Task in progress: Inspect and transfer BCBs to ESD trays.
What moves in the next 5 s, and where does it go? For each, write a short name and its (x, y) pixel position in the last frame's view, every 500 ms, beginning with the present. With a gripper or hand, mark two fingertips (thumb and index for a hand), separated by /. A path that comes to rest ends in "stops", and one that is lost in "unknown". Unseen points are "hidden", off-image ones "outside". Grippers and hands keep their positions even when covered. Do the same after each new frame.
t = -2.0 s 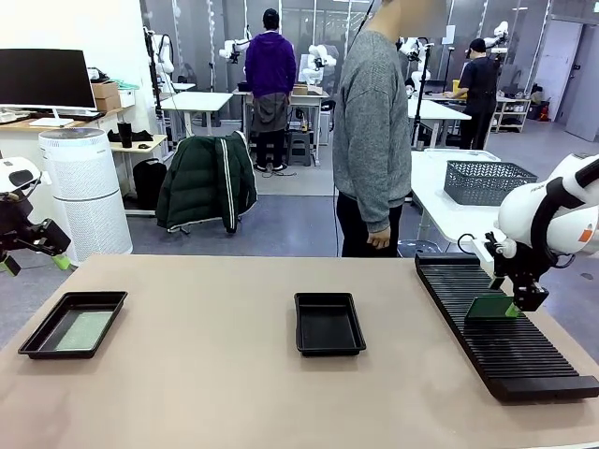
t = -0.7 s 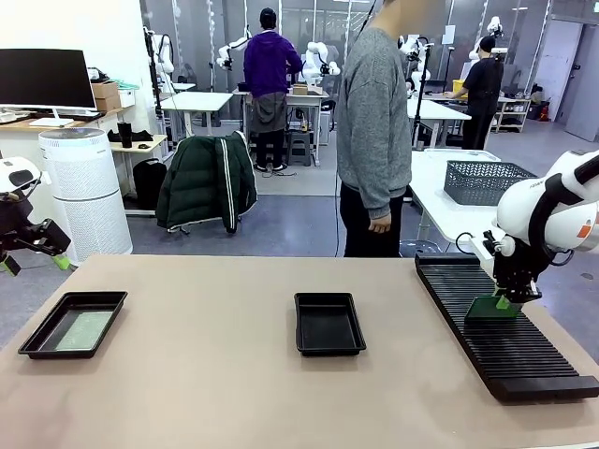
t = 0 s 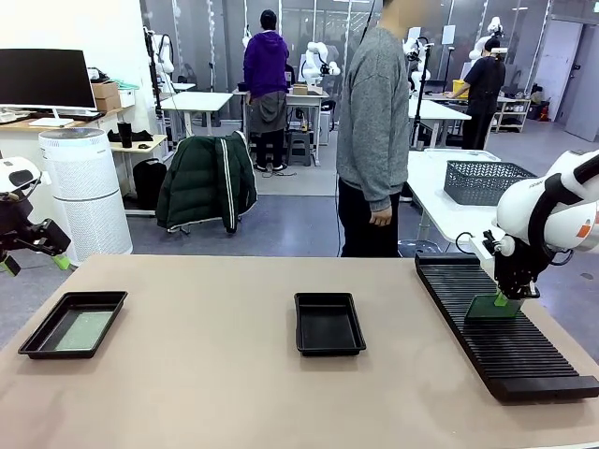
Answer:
green circuit board: (494, 308) (494, 308) (494, 308) (494, 308) (507, 287) (519, 267) (538, 238) (560, 208) (559, 207) (559, 206) (552, 208)
human hand: (390, 221)/(387, 224) (392, 220)/(388, 224) (394, 220)/(390, 223) (396, 219)/(392, 223) (399, 222)/(395, 226) (402, 225)/(398, 229) (402, 229)/(398, 233) (401, 234)/(397, 238) stops
robot's right gripper: (497, 304)/(498, 304) (497, 304)/(498, 304) (497, 304)/(497, 304) (497, 304)/(497, 304) (503, 293)/(504, 294) (519, 266)/(520, 266) (544, 231)/(545, 232) (561, 204)/(561, 205) stops

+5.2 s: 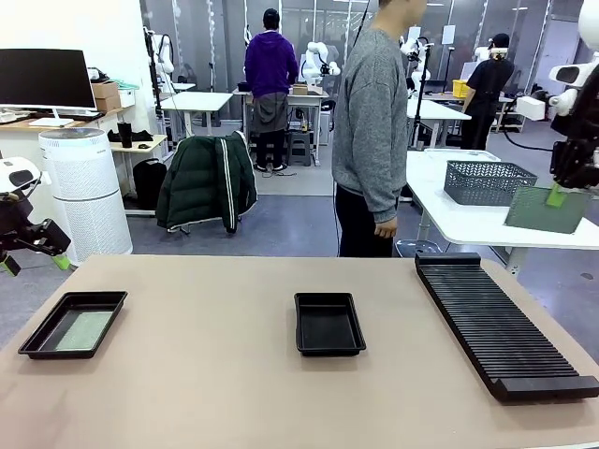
green circuit board: (548, 210) (474, 224) (405, 242) (354, 263) (334, 286) (323, 300) (319, 310) (315, 315) (313, 316) stops
robot's right gripper: (547, 205)/(547, 206) (470, 218)/(470, 218) (395, 231)/(394, 231) (355, 253)/(355, 253) (337, 277)/(336, 277) (324, 292)/(323, 291) (322, 303)/(321, 302) (319, 309)/(318, 309) (315, 310)/(314, 309) (315, 310)/(315, 310) (320, 318)/(314, 315)

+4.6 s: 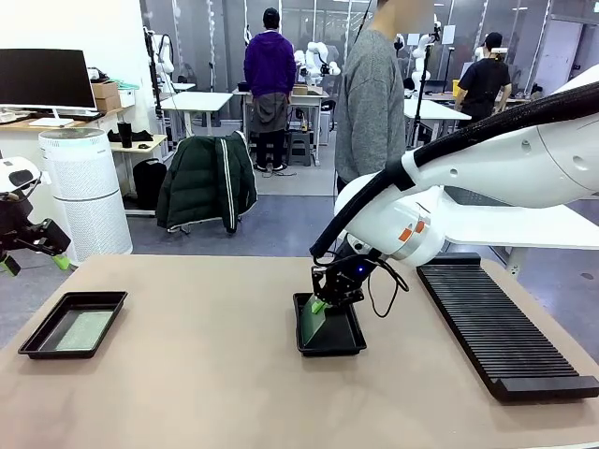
green circuit board: (313, 318) (314, 321) (320, 325) (322, 330) stops
robot's left gripper: (64, 267)/(20, 272) (64, 267)/(20, 272) (64, 267)/(20, 272) (64, 267)/(20, 272) (64, 267)/(20, 272) (64, 267)/(20, 272) (64, 267)/(20, 272) (64, 267)/(20, 272) (64, 267)/(20, 272) (64, 267)/(20, 272) (91, 258)/(50, 263)
robot's right gripper: (315, 311)/(315, 311) (322, 318)/(313, 314) (334, 320)/(310, 311) (344, 318)/(308, 306) (348, 316)/(311, 306) (361, 306)/(321, 299) (370, 294)/(329, 290) (372, 292)/(331, 288) stops

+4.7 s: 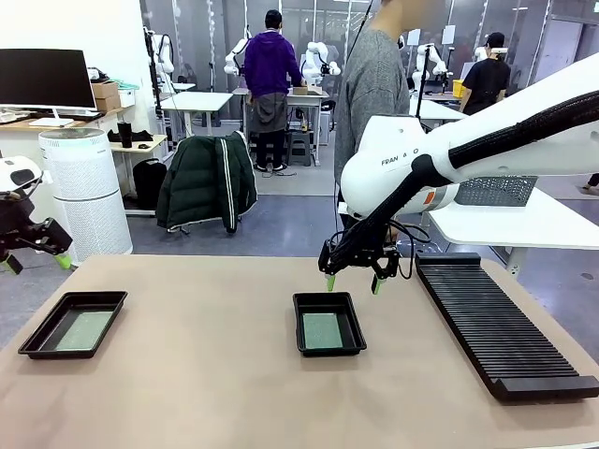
robot's left gripper: (65, 267)/(21, 271) (115, 254)/(75, 260) (176, 259)/(133, 268) (238, 264)/(195, 272) (276, 274)/(234, 279) (302, 289)/(261, 293) (312, 299)/(272, 302) (314, 312)/(275, 314) (319, 317)/(280, 320) (307, 322)/(293, 323) (304, 323)/(292, 323)
robot's right gripper: (372, 292)/(331, 288) (387, 293)/(345, 287) (426, 301)/(387, 289) (440, 307)/(407, 294) stops

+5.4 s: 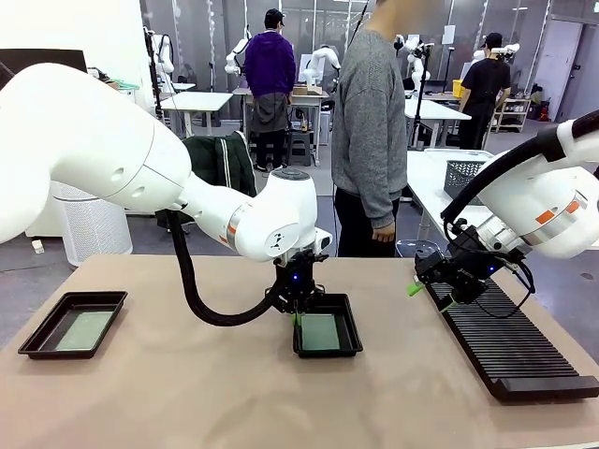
green circuit board: (319, 332) (305, 333) (291, 333) (273, 334) (237, 335) (205, 335) (184, 333) (172, 331) (163, 329) stops
black ESD tray: (325, 326) (310, 326) (295, 327) (275, 328) (234, 328) (197, 328) (176, 325) (165, 324) (156, 323) (154, 322) (151, 325)
human hand: (393, 238)/(389, 241) (394, 235)/(390, 238) (395, 232)/(391, 235) (396, 229)/(392, 232) (395, 225)/(391, 229) stops
robot's left gripper: (297, 322)/(296, 322) (297, 322)/(296, 322) (287, 322)/(286, 322) (252, 323)/(251, 323) (212, 323)/(211, 323) (172, 319)/(170, 319) (150, 318)/(148, 318) (134, 317)/(132, 317) (128, 317)/(127, 317) (130, 316)/(121, 317) (136, 315)/(113, 317)

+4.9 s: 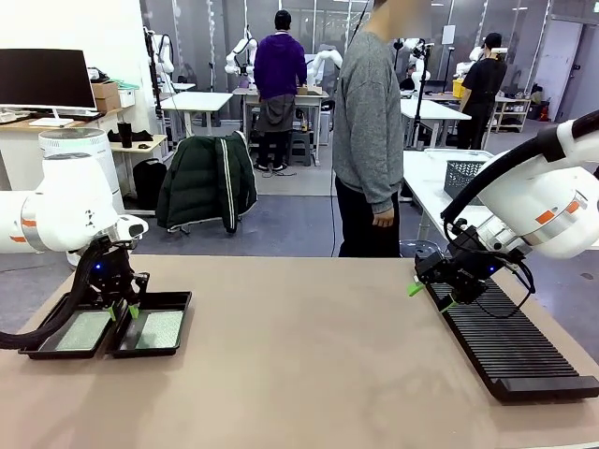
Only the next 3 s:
robot's left gripper: (134, 316)/(116, 318) (143, 308)/(107, 310) (145, 293)/(104, 294) (144, 281)/(100, 281) (146, 270)/(101, 270) stops

